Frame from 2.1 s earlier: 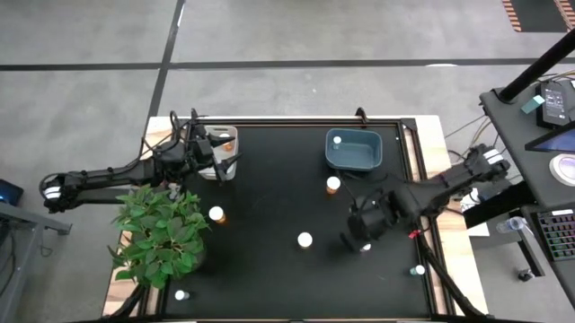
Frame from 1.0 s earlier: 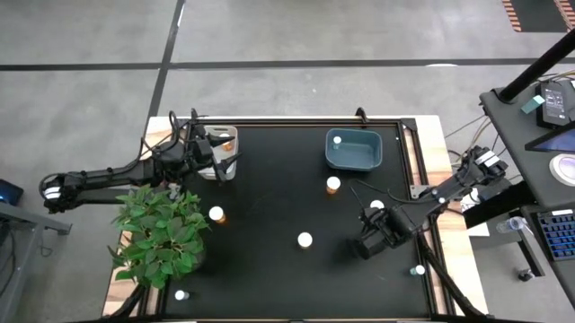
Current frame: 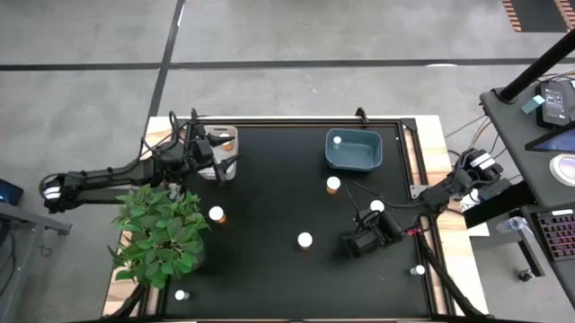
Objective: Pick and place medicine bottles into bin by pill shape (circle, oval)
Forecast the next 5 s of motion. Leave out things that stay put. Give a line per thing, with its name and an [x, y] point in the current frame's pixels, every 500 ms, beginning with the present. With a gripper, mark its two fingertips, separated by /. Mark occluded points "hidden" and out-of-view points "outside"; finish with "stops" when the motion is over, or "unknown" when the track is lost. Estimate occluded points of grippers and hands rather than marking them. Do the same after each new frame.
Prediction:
right gripper: [358, 247]/[364, 254] [357, 245]/[363, 253] [356, 243]/[362, 251] [350, 225]/[356, 233] [336, 182]/[340, 191] [342, 154]/[347, 161] [345, 144]/[351, 150] [345, 142]/[351, 149] [344, 142]/[351, 149] stops

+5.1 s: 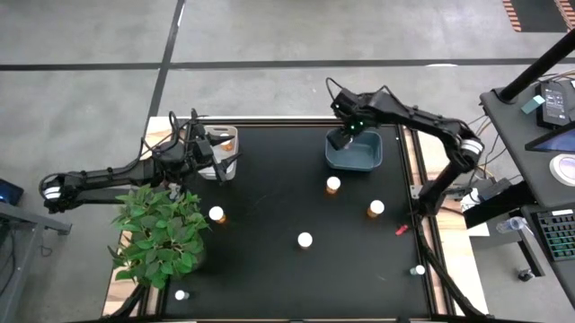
left gripper: [243, 153]/[235, 136] [243, 153]/[235, 136] [248, 164]/[243, 150] [253, 176]/[250, 164] [251, 191]/[255, 178] [246, 205]/[256, 192] [234, 215]/[245, 203] [221, 224]/[233, 214] [215, 225]/[228, 214] stops
right gripper: [340, 140]/[351, 151] [330, 158]/[337, 172] [332, 153]/[333, 168] stops

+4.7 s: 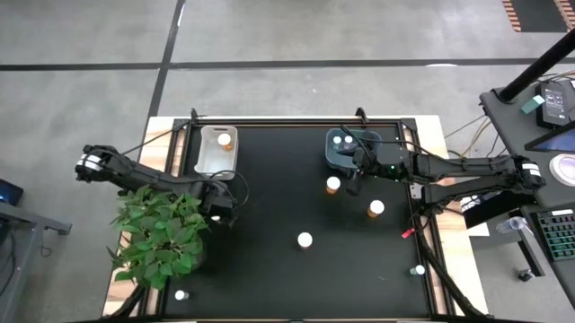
amber pill bottle: [217, 215] [217, 215] [218, 216] [233, 193] [237, 166] [226, 144] [218, 137] [214, 139] stops
left gripper: [217, 223]/[226, 215] [217, 223]/[226, 215] [217, 223]/[226, 215] [233, 201]/[241, 191] [239, 176]/[246, 164] [228, 154]/[235, 142] [218, 146]/[226, 135] [214, 148]/[222, 137] stops

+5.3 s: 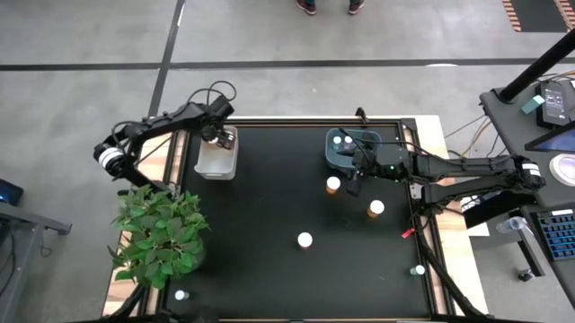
left gripper: [211, 149]/[223, 135] [219, 153]/[229, 138] [229, 155]/[236, 139] [242, 155]/[242, 140] [246, 187]/[251, 173] [248, 227]/[260, 215] [247, 254]/[262, 245] [240, 264]/[256, 257] [233, 267]/[250, 261] [233, 262]/[250, 258] [206, 222]/[222, 212]

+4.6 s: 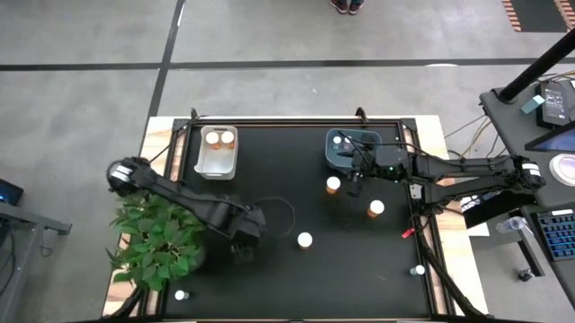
green potted plant: [160, 240] [163, 237] [163, 237] [163, 237] [161, 246] [159, 242] [163, 248] [168, 255] [167, 247] [169, 246] [173, 255]
left gripper: [234, 261]/[251, 257] [199, 212]/[215, 201] [148, 208]/[165, 201] [95, 192]/[116, 191] [118, 225]/[136, 225] [122, 225]/[140, 222] [141, 224]/[157, 218] [164, 229]/[178, 220] [175, 233]/[189, 223] [187, 234]/[200, 223] [188, 229]/[200, 218]

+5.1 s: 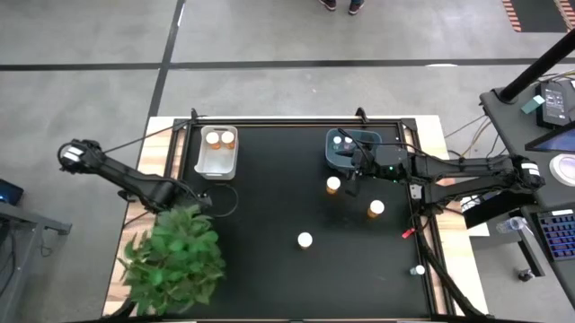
green potted plant: [174, 257] [182, 245] [191, 232] [203, 230] [220, 245] [229, 251] stops
left gripper: [188, 228]/[200, 216] [189, 224]/[201, 211] [191, 221]/[202, 206] [197, 217]/[208, 201] [203, 212]/[213, 195] [208, 202]/[216, 185] [213, 190]/[219, 174] [216, 188]/[223, 172] [214, 202]/[222, 186] [217, 209]/[226, 194] [217, 212]/[227, 197]
right gripper: [334, 153]/[332, 168] [334, 153]/[332, 168] [334, 153]/[332, 168] [334, 153]/[332, 168] [334, 153]/[332, 168] [330, 155]/[328, 170] [312, 160]/[312, 174] [272, 167]/[273, 180] [263, 171]/[264, 182] [278, 175]/[279, 184] [294, 173]/[296, 180]

